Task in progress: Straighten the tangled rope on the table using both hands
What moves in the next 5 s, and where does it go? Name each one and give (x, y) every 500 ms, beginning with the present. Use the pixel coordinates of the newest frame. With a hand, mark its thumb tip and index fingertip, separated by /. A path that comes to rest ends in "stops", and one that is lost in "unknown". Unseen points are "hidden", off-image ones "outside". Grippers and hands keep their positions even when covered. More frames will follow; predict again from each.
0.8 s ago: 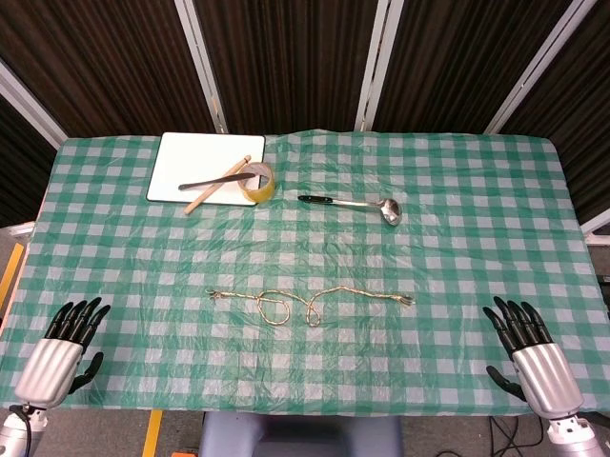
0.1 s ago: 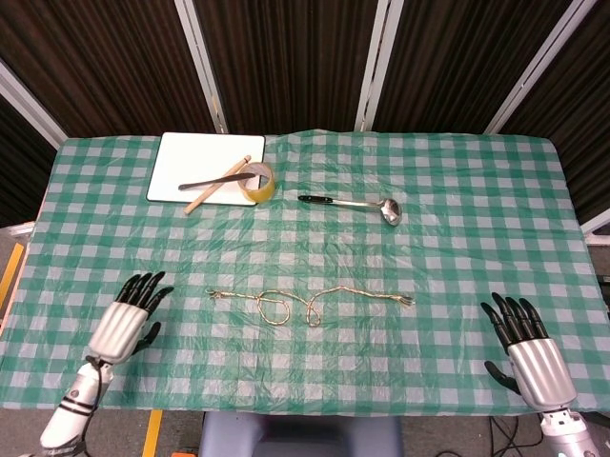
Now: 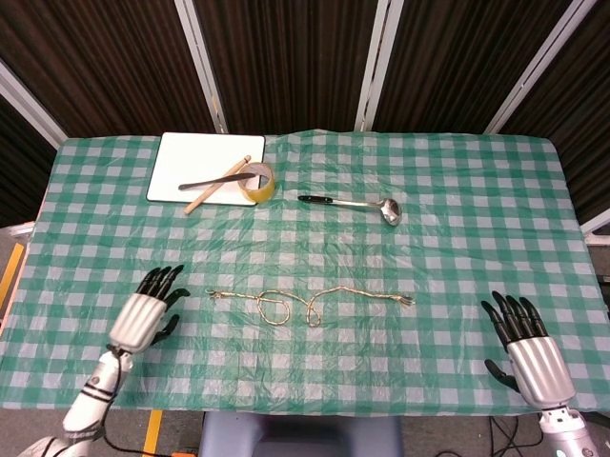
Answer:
left robot hand: (177, 315)/(190, 293) (205, 309)/(213, 293) (222, 302)/(227, 291) (223, 297)/(226, 290) (219, 299)/(221, 293) (211, 303)/(213, 296) (202, 304)/(204, 298) (199, 305)/(201, 299) (200, 305)/(202, 298) (200, 303)/(201, 296) (191, 299)/(193, 293)
right robot hand: (486, 360)/(482, 302) (488, 359)/(484, 300) (490, 358)/(486, 299) (490, 358)/(487, 298) (487, 358)/(483, 299) (476, 352)/(467, 295) (426, 318)/(412, 284) (397, 301)/(388, 285) (393, 297)/(387, 288) (394, 298)/(389, 289) (402, 296)/(396, 287)

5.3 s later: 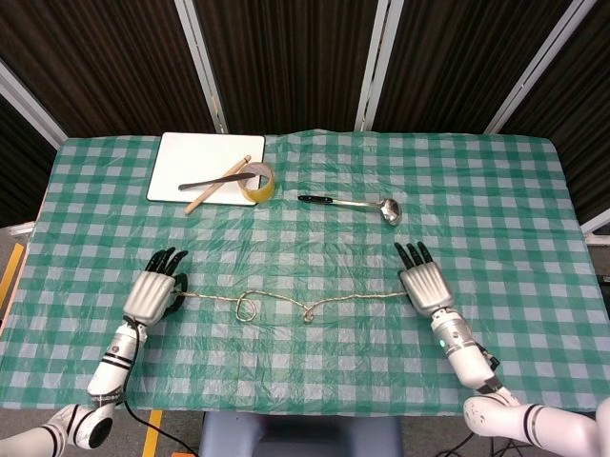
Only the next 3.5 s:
beige twisted rope: (295, 302) (302, 295) (321, 293) (327, 294) (331, 294) stops
left robot hand: (182, 297)/(184, 290) (153, 295)/(154, 289) (141, 292)/(140, 287) (143, 294)/(143, 288) (134, 292)/(134, 286) (131, 290)/(131, 271) (118, 298)/(118, 252) (98, 318)/(94, 268)
right robot hand: (409, 294)/(403, 284) (449, 288)/(448, 281) (491, 292)/(492, 285) (491, 295)/(491, 288) (496, 296)/(497, 289) (500, 301)/(499, 279) (506, 310)/(506, 255) (515, 311)/(520, 251)

